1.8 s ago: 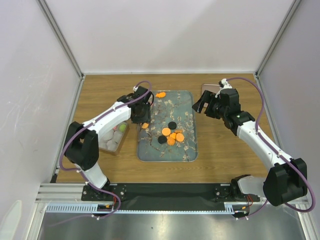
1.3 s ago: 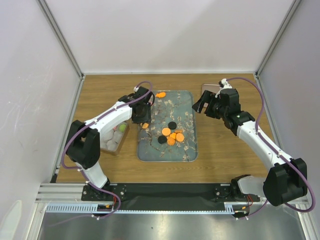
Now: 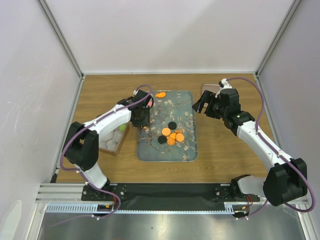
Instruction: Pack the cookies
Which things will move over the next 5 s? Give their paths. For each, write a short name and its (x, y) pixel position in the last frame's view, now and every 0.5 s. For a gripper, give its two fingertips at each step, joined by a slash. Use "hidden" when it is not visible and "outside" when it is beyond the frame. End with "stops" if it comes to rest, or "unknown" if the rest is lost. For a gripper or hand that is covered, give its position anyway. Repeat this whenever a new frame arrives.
green round cookie: hidden hidden hidden (137, 103) (112, 113) (92, 121) (92, 123) (91, 125) (91, 126) (94, 128) (95, 130)
metal tongs: (142, 119) (141, 117) (140, 115) (132, 118) (113, 127) (97, 136) (98, 139) stops
robot's left gripper: (141, 126)/(147, 126) (141, 126)/(147, 126) (140, 123)/(146, 123) (124, 122)/(130, 121) (99, 137)/(104, 135) (96, 144)/(101, 141) (98, 147)/(103, 143) stops

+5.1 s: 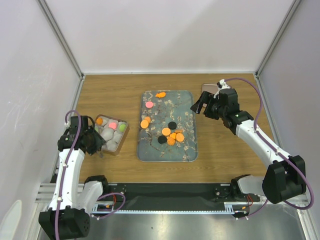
pink round cookie: (150, 104) (150, 104) (150, 104) hidden hidden hidden (150, 104) (150, 104) (142, 106) (132, 107) (122, 108)
metal tongs: (97, 142) (98, 135) (131, 117) (147, 108) (146, 110) (145, 113) (145, 115) (145, 115) (137, 118) (127, 121) (117, 124)
robot's left gripper: (98, 149)/(104, 144) (96, 144)/(103, 139) (129, 119)/(137, 117) (145, 113)/(153, 112) (142, 115)/(150, 114) (140, 119)/(148, 119) (141, 120)/(149, 120) (142, 121)/(148, 120) (143, 120)/(148, 120) (140, 117)/(146, 116) (116, 130)/(122, 128)

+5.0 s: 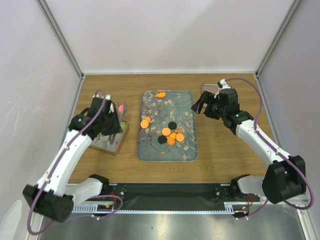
pink round cookie: (121, 109) (109, 126) (109, 134) hidden hidden (107, 136) hidden hidden hidden hidden hidden
metal tongs: (117, 124) (108, 139) (105, 143) (107, 137) (129, 127) (138, 127) (138, 130) (138, 132) stops
robot's left gripper: (115, 132)/(121, 130) (104, 148)/(111, 146) (101, 150)/(108, 146) (103, 145)/(110, 142) (129, 134)/(137, 133) (133, 133)/(142, 134) (133, 137)/(142, 137) (134, 139)/(142, 139) stops

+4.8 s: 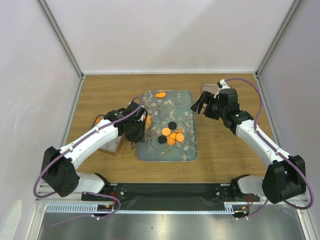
orange round cookie: (146, 124) (144, 122) (129, 117) (117, 118) (113, 132) (114, 133) (115, 134) (116, 134) (117, 135) hidden (118, 135)
metal tongs: (139, 134) (137, 133) (124, 130) (113, 132) (111, 144) (112, 146) (113, 147) (113, 147) (113, 147) (116, 139) (132, 129)
robot's left gripper: (137, 141)/(143, 141) (134, 140)/(140, 140) (125, 137)/(131, 136) (108, 142)/(114, 140) (109, 152)/(115, 150) (111, 153)/(117, 151) (112, 154)/(118, 152) (111, 155)/(118, 152) (111, 155)/(119, 152) (111, 148)/(119, 145) (130, 136)/(139, 136)

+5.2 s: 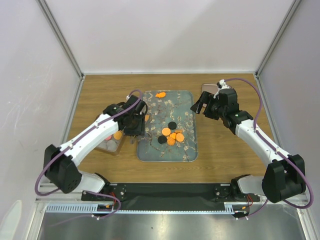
orange round cookie: (147, 119) hidden hidden hidden (138, 118) (117, 115) hidden hidden hidden hidden hidden
metal tongs: (139, 127) (142, 124) (141, 126) (140, 128) (133, 129) (115, 129) (105, 137) (96, 147) (95, 150) (95, 153) (95, 153)
robot's left gripper: (134, 135)/(142, 135) (139, 131)/(147, 132) (137, 134)/(145, 133) (138, 136)/(145, 136) (137, 133)/(142, 133) (116, 134)/(121, 132) (101, 148)/(106, 145) (98, 154)/(103, 151) (97, 157)/(101, 153) (97, 159)/(102, 155) (96, 160)/(102, 154)
robot's right gripper: (192, 108)/(204, 112) (191, 108)/(204, 112) (191, 108)/(203, 112) (191, 108)/(204, 112) (191, 108)/(204, 112) (191, 108)/(203, 112) (191, 108)/(203, 112) (188, 109)/(200, 112) (186, 109)/(198, 113) stops

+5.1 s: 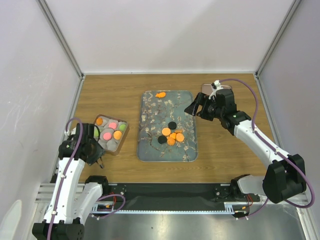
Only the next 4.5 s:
orange round cookie: (171, 142) (171, 142) (171, 142) (171, 142) hidden hidden hidden hidden hidden (165, 134)
metal tongs: (95, 153) (95, 149) (112, 141) (145, 141) (160, 147) (162, 149) (160, 151) (160, 152) (158, 152) (155, 148)
robot's left gripper: (96, 160)/(102, 154) (95, 156)/(101, 151) (102, 146)/(109, 142) (139, 145)/(148, 146) (156, 152)/(164, 155) (156, 153)/(164, 156) (156, 155)/(163, 158) (155, 157)/(163, 160) (155, 158)/(161, 160) (151, 154)/(156, 156)

